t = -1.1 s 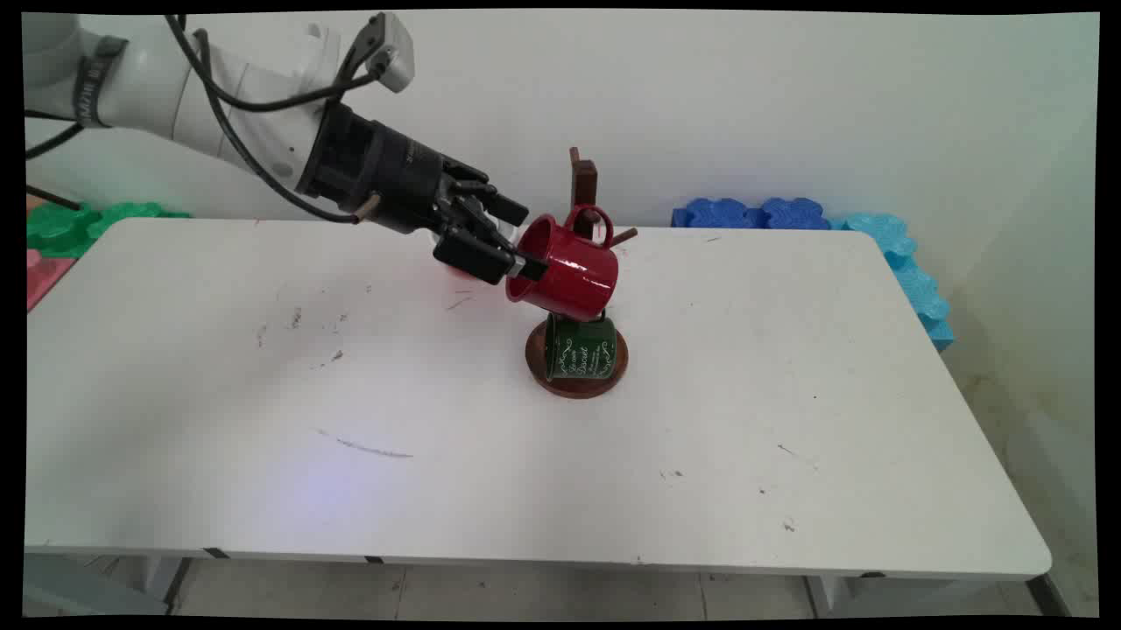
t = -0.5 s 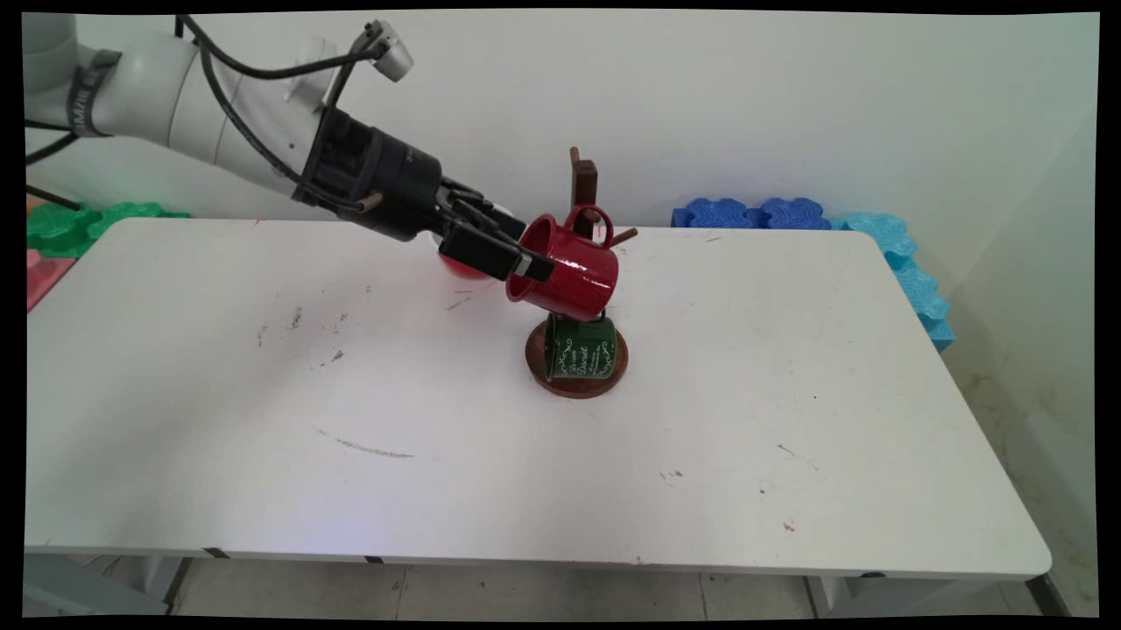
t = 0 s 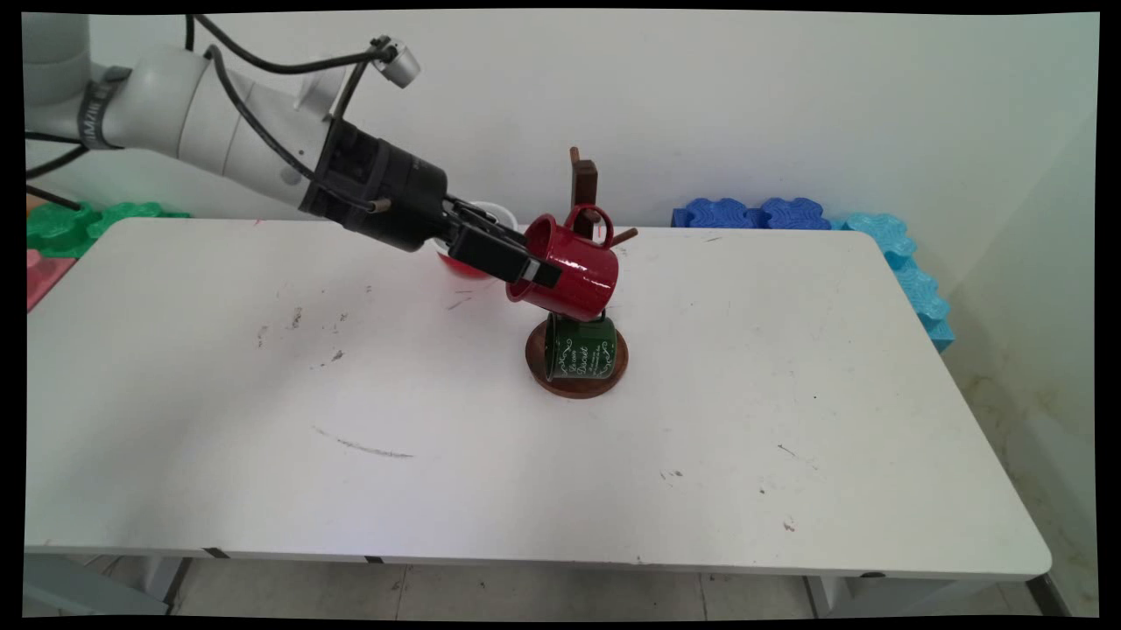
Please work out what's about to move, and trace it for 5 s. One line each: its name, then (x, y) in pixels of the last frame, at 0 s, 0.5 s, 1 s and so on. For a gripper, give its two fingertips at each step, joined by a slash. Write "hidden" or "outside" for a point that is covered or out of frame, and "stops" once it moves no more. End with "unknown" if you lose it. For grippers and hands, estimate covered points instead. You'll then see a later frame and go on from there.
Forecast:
red mug: (566, 268) (566, 268) (566, 268) (578, 272) (586, 274) (589, 273) (592, 271) (593, 267) (594, 266) (598, 270) (602, 278)
black robot gripper: (559, 278)/(543, 250) (577, 282)/(560, 261) (592, 285)/(575, 266) (590, 283)/(579, 271) (589, 281)/(582, 275) (590, 281)/(583, 276) (594, 280)/(587, 275) (594, 277)/(587, 271) (593, 276)/(586, 271) (594, 280)/(587, 275) (595, 287)/(589, 281)

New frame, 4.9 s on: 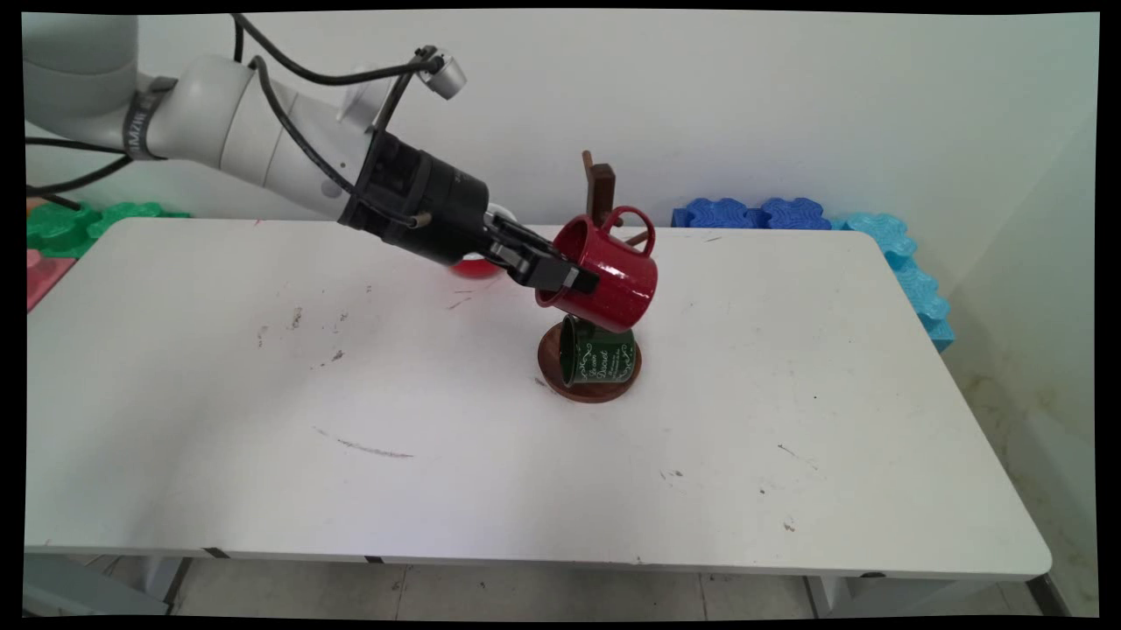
red mug: (601, 273) (607, 291) (591, 306) (556, 318) (504, 322) (455, 317) (430, 303) (421, 292) (425, 294) stops
black robot gripper: (595, 283)/(589, 278) (595, 295)/(589, 288) (576, 312)/(570, 303) (536, 325)/(532, 316) (481, 329)/(480, 320) (432, 325)/(431, 318) (409, 312)/(409, 305) (404, 305)/(404, 298) (409, 307)/(409, 300) (413, 308)/(415, 301) (417, 310)/(419, 303)

